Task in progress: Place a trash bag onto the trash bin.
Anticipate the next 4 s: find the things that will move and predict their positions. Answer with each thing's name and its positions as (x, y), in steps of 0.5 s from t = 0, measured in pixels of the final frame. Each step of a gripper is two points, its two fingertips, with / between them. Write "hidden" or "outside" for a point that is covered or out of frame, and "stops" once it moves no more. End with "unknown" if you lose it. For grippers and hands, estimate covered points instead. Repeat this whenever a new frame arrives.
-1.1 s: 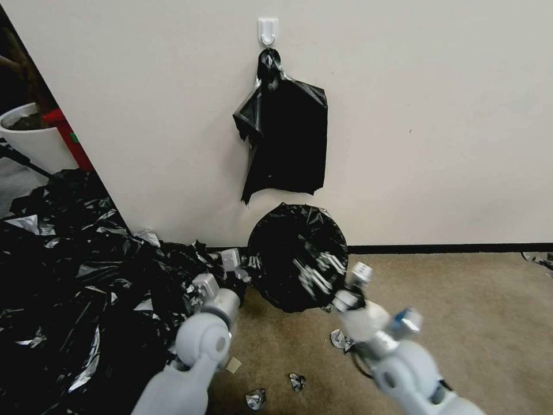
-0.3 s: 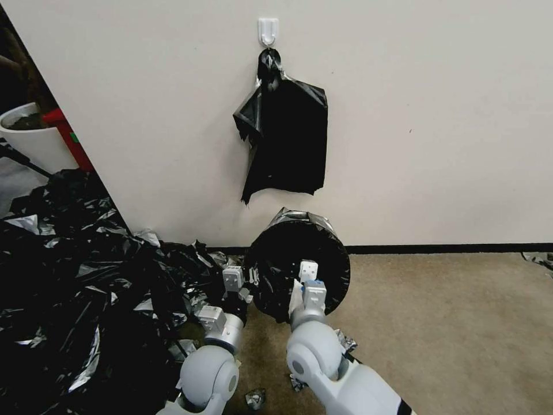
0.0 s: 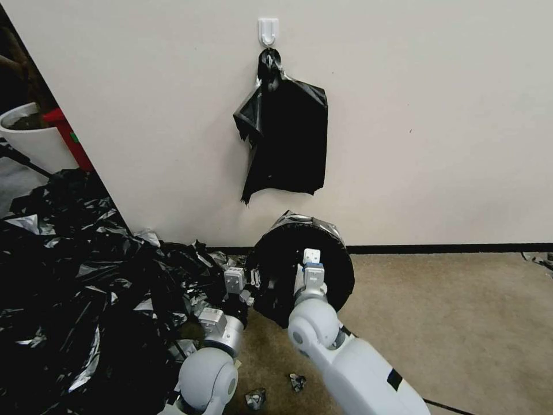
round trash bin: (301, 271) (304, 273) (308, 275) (311, 278) (307, 285) (296, 294) (295, 298) (299, 298) (302, 298)
black trash bag: (301, 269) (304, 271) (308, 274) (311, 277) (307, 283) (296, 291) (295, 295) (299, 295) (302, 296)
robot's left gripper: (258, 254)/(259, 254) (261, 255)/(262, 255) (263, 255)/(263, 255) (271, 259)/(272, 259) (269, 259)/(270, 259) (258, 275)/(258, 275) (261, 289)/(261, 288) (254, 289)/(265, 286) (201, 229)/(233, 230)
robot's right gripper: (303, 255)/(303, 255) (290, 262)/(290, 262) (301, 270)/(301, 270) (297, 265)/(297, 265) (297, 267)/(297, 267) (290, 237)/(278, 244) (323, 227)/(287, 242) (325, 231)/(284, 247) (381, 222)/(338, 225)

